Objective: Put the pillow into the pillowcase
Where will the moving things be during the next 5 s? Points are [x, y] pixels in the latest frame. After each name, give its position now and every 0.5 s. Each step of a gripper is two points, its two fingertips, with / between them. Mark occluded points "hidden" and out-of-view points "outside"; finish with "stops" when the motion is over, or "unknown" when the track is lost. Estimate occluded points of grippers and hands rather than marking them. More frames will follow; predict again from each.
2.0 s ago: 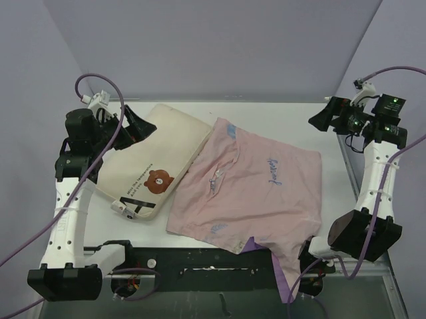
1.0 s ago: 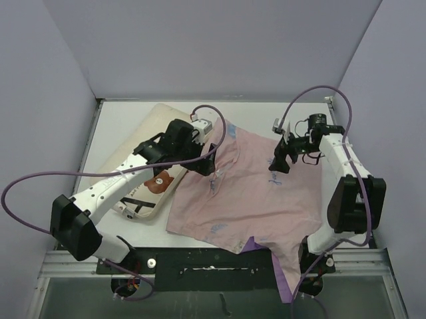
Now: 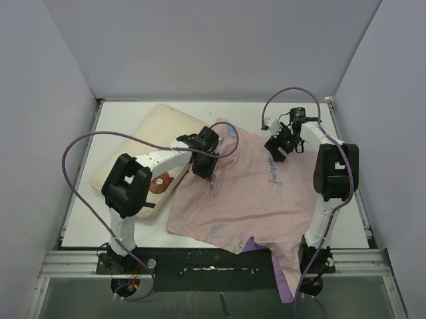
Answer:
pink and purple pillowcase: [250, 193] [253, 188] [264, 169] [262, 167] [262, 167] [266, 169] [273, 174] stops
robot's left gripper: [206, 178]/[210, 179] [216, 177]/[217, 178] [231, 171]/[233, 172] [192, 150]/[206, 149] [192, 159]/[206, 161] [202, 168]/[213, 175] [212, 165]/[218, 168] [178, 150]/[199, 155] [213, 171]/[224, 174] [235, 178]/[238, 179] [240, 178]/[245, 180]
robot's right gripper: [275, 160]/[283, 146] [282, 150]/[283, 149] [282, 101]/[285, 95] [278, 159]/[280, 137] [288, 203]/[284, 189] [320, 208]/[320, 206] [269, 188]/[269, 166] [245, 155]/[256, 148] [252, 155]/[255, 154] [243, 150]/[243, 149] [242, 141]/[242, 141]

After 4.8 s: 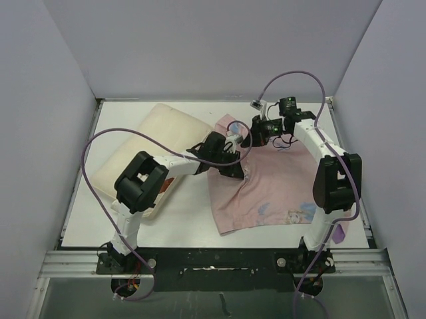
cream pillow with bear print: [152, 159] [152, 159] [152, 159] [152, 159] [153, 159] [147, 163] [157, 172] [163, 177] [166, 180] [168, 183] [171, 181]
robot's left gripper: [243, 177]/[245, 178] [220, 166]/[229, 170] [156, 153]/[178, 159] [162, 142]/[182, 150] [174, 150]/[178, 152] [170, 153]/[171, 153] [174, 166]/[175, 167] [185, 179]/[186, 181] [174, 156]/[188, 170] [175, 144]/[193, 149] [189, 152]/[190, 153]
robot's right gripper: [241, 146]/[241, 145] [240, 142]/[240, 141] [230, 149]/[236, 142] [234, 148]/[237, 136] [234, 151]/[236, 138] [234, 151]/[235, 138] [233, 146]/[239, 134] [231, 160]/[237, 152] [243, 158]/[243, 157] [259, 166]/[260, 165] [257, 153]/[260, 148]

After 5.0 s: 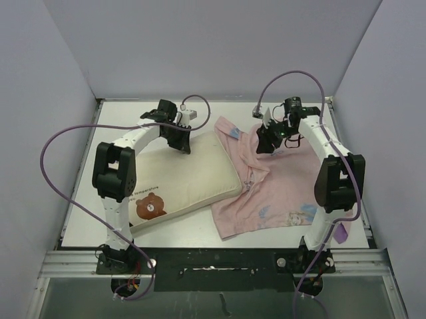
cream pillow with bear print: [171, 181] [174, 182] [174, 184] [173, 185] [172, 186] [172, 187] [172, 187] [174, 187] [182, 186] [190, 183] [189, 176]
robot's left gripper: [189, 152]/[190, 153] [191, 151]/[192, 152] [192, 155]/[193, 155] [190, 157]/[191, 157] [190, 157]/[191, 158] [189, 158]/[190, 158] [189, 158]/[190, 158] [194, 158]/[194, 158] [205, 156]/[206, 157] [208, 156]/[209, 157] [209, 140]/[210, 140]
robot's right gripper: [256, 152]/[259, 146] [241, 149]/[247, 141] [238, 158]/[242, 152] [251, 153]/[254, 150] [234, 161]/[236, 155] [238, 168]/[241, 163] [243, 168]/[244, 167] [239, 151]/[240, 150] [235, 137]/[236, 136] [230, 128]/[230, 127] [223, 133]/[223, 133]

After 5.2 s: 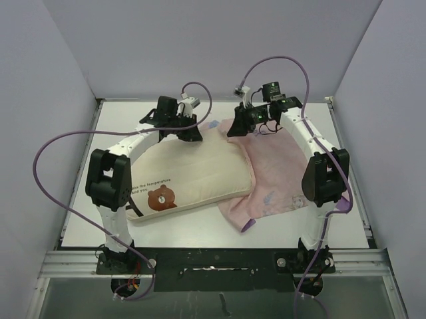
cream pillow with bear print: [186, 172] [186, 172] [186, 172] [186, 172] [187, 169] [188, 173] [190, 179] [190, 179] [190, 179] [192, 179] [198, 177]
robot's left gripper: [201, 138]/[203, 139] [175, 128]/[191, 133] [214, 175]/[223, 195] [213, 181]/[216, 186] [213, 173]/[213, 174] [224, 161]/[225, 162] [223, 171]/[230, 182] [173, 134]/[187, 134] [175, 150]/[190, 151] [186, 152]/[189, 152] [198, 144]/[199, 144]
robot's right gripper: [227, 136]/[229, 132] [241, 155]/[245, 145] [252, 174]/[259, 170] [250, 178]/[251, 178] [243, 169]/[243, 169] [230, 155]/[230, 154] [245, 169]/[245, 166] [226, 150]/[234, 140] [223, 142]/[234, 135] [225, 141]/[231, 138] [215, 134]/[215, 133]

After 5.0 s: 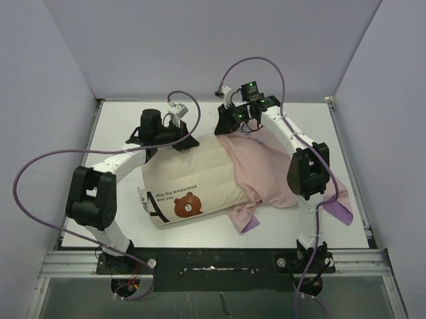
cream pillow with bear print: [198, 177] [203, 171] [201, 175] [201, 178] [200, 179] [200, 180] [197, 171] [195, 164] [198, 163] [202, 157] [209, 142]
pink and purple pillowcase: [276, 170] [275, 164] [275, 166] [274, 166] [272, 164] [270, 163] [265, 156] [258, 150] [254, 148] [251, 141] [259, 127]
robot's left gripper: [199, 142]/[199, 143] [205, 138]/[206, 139] [203, 141]/[204, 142] [185, 131]/[199, 137] [220, 181]/[226, 205] [217, 187]/[221, 199] [214, 166]/[215, 167] [214, 161]/[214, 162] [213, 155]/[214, 155] [216, 148]/[216, 148] [215, 111]/[216, 111]
robot's right gripper: [214, 133]/[215, 132] [219, 131]/[219, 130] [216, 130]/[217, 128] [238, 143]/[241, 131] [251, 189]/[252, 177] [251, 190]/[252, 186] [224, 150]/[224, 148] [234, 153]/[235, 147] [250, 185]/[251, 164] [242, 183]/[247, 172] [225, 114]/[225, 112]

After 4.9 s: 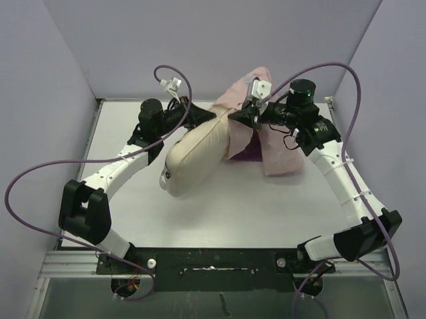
cream pillow with bear print: [209, 138] [206, 164] [203, 170] [204, 170] [208, 168] [206, 170] [203, 174] [202, 180] [202, 181] [202, 181] [205, 177]
pink and purple pillowcase: [262, 126] [237, 131] [214, 138] [215, 139] [217, 138] [218, 139] [221, 142] [231, 148] [233, 152] stops
robot's left gripper: [215, 114]/[216, 114] [190, 137]/[191, 136] [147, 147]/[158, 140] [159, 175]/[171, 165] [177, 185]/[186, 181] [176, 180]/[177, 180] [157, 163]/[158, 164] [155, 137]/[165, 139] [150, 168]/[161, 161] [148, 207]/[162, 189] [157, 216]/[169, 199]
robot's right gripper: [227, 116]/[227, 114] [207, 155]/[207, 146] [233, 147]/[236, 123] [228, 148]/[233, 131] [228, 145]/[233, 134] [236, 138]/[236, 136] [241, 129]/[241, 127] [288, 107]/[290, 104] [251, 125]/[259, 105] [223, 202]/[221, 180] [222, 186]/[222, 184]

